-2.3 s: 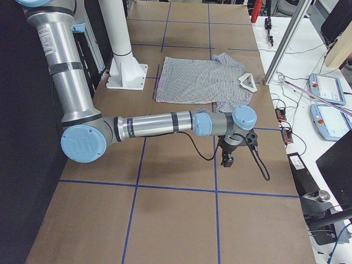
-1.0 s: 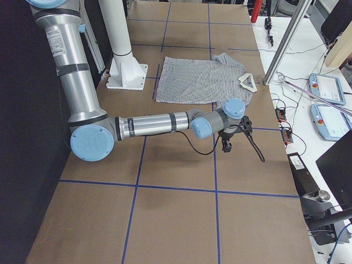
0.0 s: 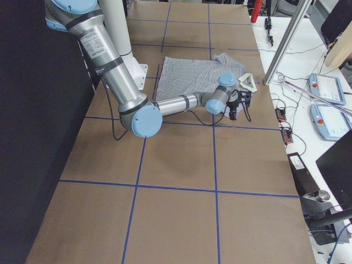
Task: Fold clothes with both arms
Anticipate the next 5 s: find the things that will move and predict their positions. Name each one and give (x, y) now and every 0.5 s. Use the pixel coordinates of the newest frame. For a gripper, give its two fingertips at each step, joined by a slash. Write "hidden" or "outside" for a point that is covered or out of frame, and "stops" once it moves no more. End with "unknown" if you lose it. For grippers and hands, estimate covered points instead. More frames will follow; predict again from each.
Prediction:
robot's left gripper: outside/(211, 3) outside/(210, 3) outside/(209, 2) outside/(209, 2) outside/(208, 2) outside/(208, 2) outside/(208, 2) outside/(207, 2) outside/(206, 2) (217, 10)/(213, 12) (223, 25)/(221, 28)
robot's right gripper: (236, 108)/(234, 120) (235, 110)/(233, 120) (236, 114)/(235, 123) (235, 116)/(233, 123) (234, 119)/(234, 120) (236, 112)/(236, 112) (232, 94)/(232, 94) (233, 88)/(233, 88) (235, 87)/(234, 91) (231, 79)/(228, 90) (223, 75)/(220, 89)

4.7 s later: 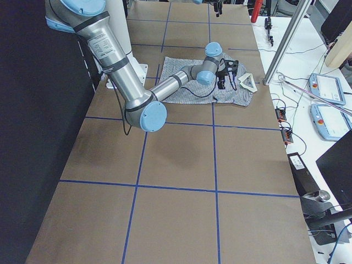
robot's left gripper: (220, 17)/(217, 19) (225, 26)/(223, 29) (226, 33)/(226, 38) (226, 45)/(227, 50) (225, 50)/(225, 54) (224, 52)/(224, 55) (224, 52)/(224, 55) (223, 53)/(223, 56) (223, 55)/(223, 55) (225, 55)/(225, 55) (225, 62)/(225, 62)
robot's right gripper: (226, 76)/(224, 89) (223, 77)/(221, 91) (225, 84)/(222, 99) (223, 89)/(221, 104) stops

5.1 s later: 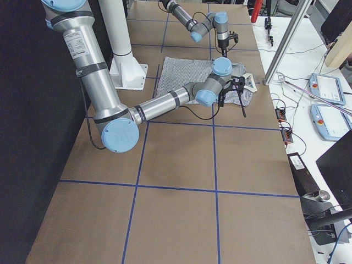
robot's left gripper: (225, 63)/(225, 64) (227, 66)/(227, 66) (229, 66)/(229, 67) (219, 59)/(218, 61) (202, 51)/(201, 53) stops
robot's right gripper: (224, 90)/(222, 104) (224, 88)/(222, 103) (224, 88)/(222, 103) (218, 81)/(214, 95) (193, 76)/(188, 87) (174, 82)/(168, 91) (167, 90)/(160, 97) (164, 95)/(158, 101) (162, 98)/(156, 103) (160, 99)/(156, 103) (157, 97)/(157, 98)

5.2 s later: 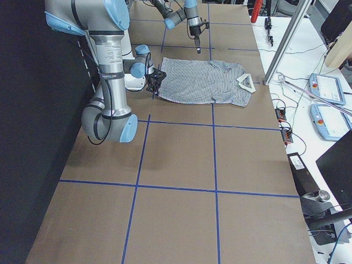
striped polo shirt: (203, 82) (204, 82) (204, 82) (204, 82) (204, 82) (202, 81) (199, 79) (206, 80) (212, 81) (215, 82) (216, 82)
robot's left gripper: (199, 53)/(198, 55) (178, 55)/(178, 58) (169, 56)/(169, 60) (165, 58)/(166, 61) (164, 60)/(164, 60) (160, 55)/(160, 55) (157, 49)/(157, 49) (183, 50)/(183, 50) (208, 50)/(208, 50) (221, 54)/(221, 54) (225, 56)/(225, 56)
robot's right gripper: (158, 95)/(158, 96) (159, 94)/(159, 94) (160, 94)/(159, 94) (160, 94)/(159, 94) (160, 93)/(159, 94) (158, 91)/(158, 91) (158, 79)/(157, 79) (180, 81)/(179, 82) (210, 88)/(209, 89) (229, 93)/(229, 94) (233, 96)/(233, 97)

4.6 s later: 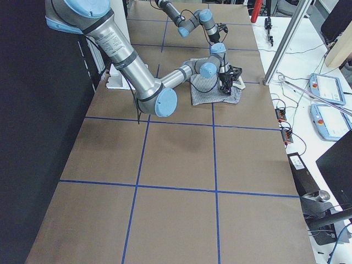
robot's left gripper: (221, 54)/(221, 54) (225, 56)/(225, 56) (227, 56)/(227, 56) (227, 54)/(227, 54) (225, 49)/(225, 49) (226, 51)/(226, 51) (228, 55)/(228, 55) (230, 56)/(230, 56) (230, 56)/(230, 56) (229, 55)/(230, 55) (227, 53)/(228, 53)
robot's right gripper: (230, 94)/(229, 94) (233, 97)/(233, 97) (234, 97)/(233, 97) (230, 93)/(230, 93) (227, 92)/(227, 92) (232, 95)/(231, 96) (234, 98)/(234, 98) (234, 98)/(233, 98) (234, 97)/(233, 98) (234, 91)/(231, 96) (215, 92)/(211, 98)

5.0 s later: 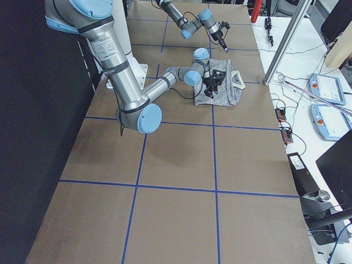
striped polo shirt: (217, 82) (217, 82) (217, 82) (216, 82) (213, 84) (209, 86) (204, 88) (192, 90) (180, 92) (177, 92) (177, 92)
robot's left gripper: (227, 53)/(228, 53) (226, 52)/(227, 53) (226, 52)/(226, 53) (226, 52)/(226, 53) (225, 52)/(226, 52) (225, 52)/(226, 52) (225, 51)/(226, 51) (221, 50)/(221, 50) (207, 52)/(208, 52) (188, 58)/(189, 60) (184, 62)/(185, 65)
robot's right gripper: (216, 92)/(213, 98) (203, 97)/(199, 104) (197, 100)/(193, 106) (196, 103)/(193, 107) (195, 104)/(195, 104) (195, 101)/(195, 101) (172, 98)/(172, 98) (142, 89)/(142, 89) (152, 88)/(148, 93) (177, 89)/(169, 99) (184, 86)/(177, 96)

